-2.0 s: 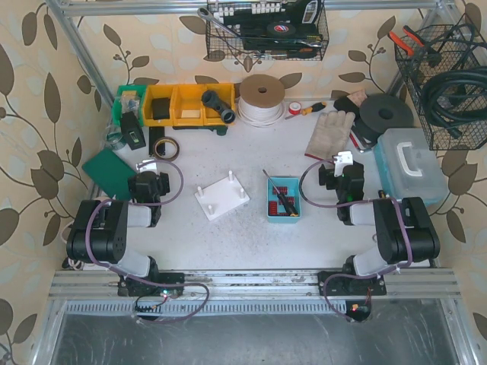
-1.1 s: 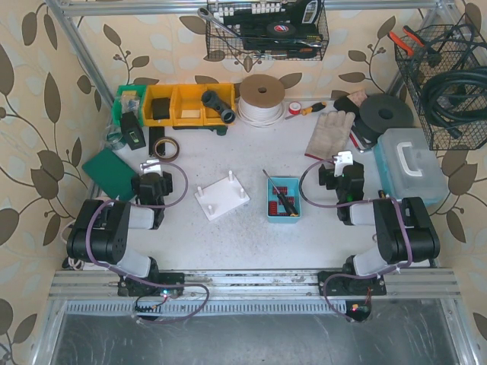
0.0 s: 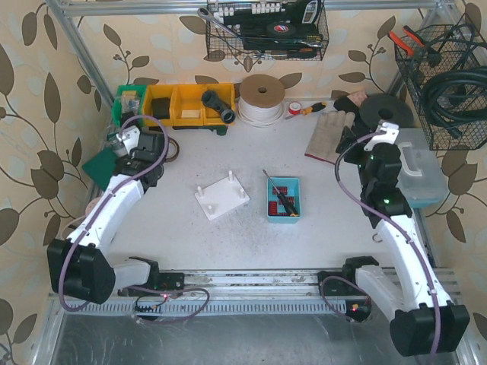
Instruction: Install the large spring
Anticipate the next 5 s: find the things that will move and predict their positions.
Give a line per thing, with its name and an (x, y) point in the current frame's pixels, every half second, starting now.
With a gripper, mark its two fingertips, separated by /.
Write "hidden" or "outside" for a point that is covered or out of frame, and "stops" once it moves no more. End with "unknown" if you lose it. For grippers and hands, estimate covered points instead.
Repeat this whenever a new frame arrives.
black and orange screwdriver: (282, 195) (282, 195) (282, 195) (282, 195) (282, 195) (282, 195) (282, 195) (287, 184) (303, 146) (310, 141) (312, 144)
robot's left gripper: (123, 162)/(149, 151) (182, 198)/(210, 194) (180, 206)/(206, 198) (189, 205)/(212, 200) (189, 203)/(212, 197) (188, 204)/(213, 197) (189, 204)/(213, 198) (188, 205)/(210, 198) (191, 204)/(215, 198) (192, 205)/(217, 199) (196, 201)/(222, 196)
robot's right gripper: (345, 129)/(376, 137) (297, 181)/(317, 180) (280, 198)/(297, 194) (275, 196)/(292, 192) (271, 201)/(287, 194) (275, 198)/(288, 192) (276, 199)/(286, 194) (282, 190)/(286, 188) (304, 141)/(309, 140) (304, 136)/(307, 137) (309, 139)/(313, 141)

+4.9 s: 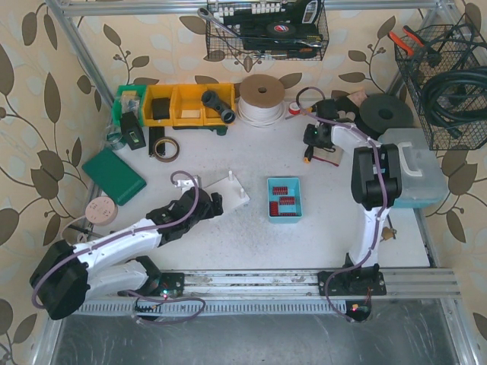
black and orange screwdriver: (313, 144) (307, 143) (305, 143) stops
robot's left gripper: (195, 203)/(221, 198) (197, 200)/(223, 196) (197, 200)/(223, 196) (197, 199)/(223, 195) (194, 201)/(217, 196) (190, 211)/(213, 204) (191, 225)/(212, 217) (194, 218)/(214, 212) (187, 211)/(212, 206) (189, 200)/(214, 196) (194, 198)/(217, 195)
robot's right gripper: (309, 140)/(313, 141) (304, 140)/(308, 141) (302, 140)/(306, 141) (293, 140)/(306, 143) (270, 153)/(287, 153) (269, 178)/(284, 178) (264, 194)/(279, 193) (268, 185)/(286, 184) (275, 191)/(293, 190) (272, 190)/(291, 190) (272, 189)/(290, 190)

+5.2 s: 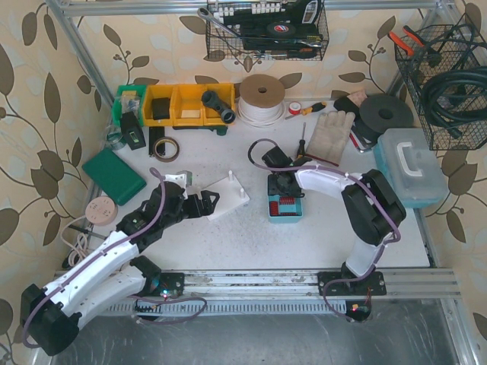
large red spring: hidden hidden hidden (272, 191) (268, 192) (261, 193) (261, 191) (260, 191) (256, 195) (243, 201) (243, 205)
robot's left gripper: (194, 199)/(217, 195) (193, 199)/(215, 195) (189, 201)/(212, 197) (200, 200)/(221, 195) (248, 184)/(258, 179) (262, 201)/(269, 197) (261, 200)/(267, 197) (260, 200)/(264, 198) (256, 201)/(260, 200) (238, 204)/(244, 206) (238, 208)/(245, 213)
robot's right gripper: (273, 189)/(290, 190) (274, 192)/(289, 192) (275, 194)/(288, 193) (270, 185)/(283, 181) (262, 203)/(270, 189) (257, 205)/(264, 190) (257, 201)/(264, 186) (257, 201)/(264, 186) (256, 205)/(268, 183) (270, 183)/(293, 171) (260, 189)/(272, 198)

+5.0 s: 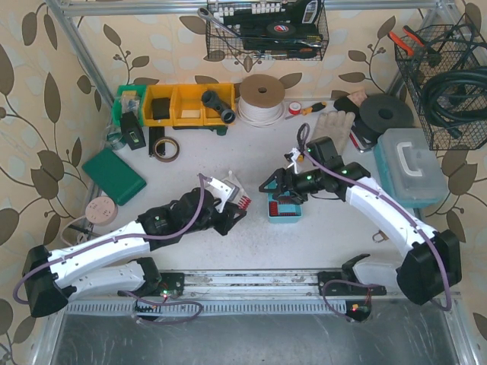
large red spring: (243, 205) (245, 208) (246, 209) (247, 209) (247, 209) (246, 208) (248, 191) hidden hidden hidden hidden
robot's left gripper: (238, 208)/(245, 213) (240, 211)/(246, 216) (241, 212)/(247, 217) (241, 212)/(247, 217) (241, 212)/(247, 217) (238, 210)/(247, 216) (200, 198)/(222, 204) (187, 201)/(203, 194) (200, 199)/(212, 194) (191, 201)/(204, 195) (190, 202)/(203, 196)
robot's right gripper: (260, 189)/(273, 197) (248, 196)/(259, 204) (244, 196)/(255, 203) (242, 203)/(251, 207) (243, 204)/(250, 207) (244, 204)/(249, 206) (252, 183)/(259, 183) (242, 172)/(249, 169) (230, 167)/(237, 163) (226, 169)/(233, 166) (226, 168)/(233, 164)

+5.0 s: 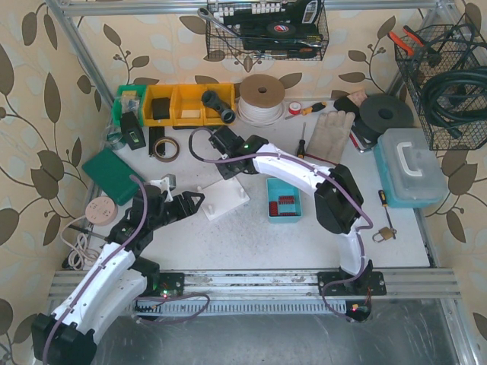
robot's right gripper: (226, 168)/(233, 165) (227, 171)/(234, 167) (227, 174)/(234, 171) (223, 175)/(234, 170) (236, 163)/(249, 158) (293, 171)/(308, 171) (288, 195)/(301, 194) (279, 202)/(291, 200) (280, 205)/(292, 203) (277, 200)/(296, 199) (272, 196)/(290, 196)

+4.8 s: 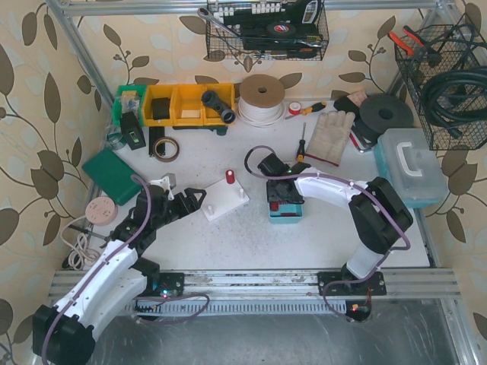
robot's right gripper: (273, 195)/(292, 194) (272, 197)/(288, 196) (271, 197)/(286, 196) (274, 203)/(287, 196) (274, 207)/(286, 197) (277, 207)/(289, 198) (280, 210)/(292, 200) stops

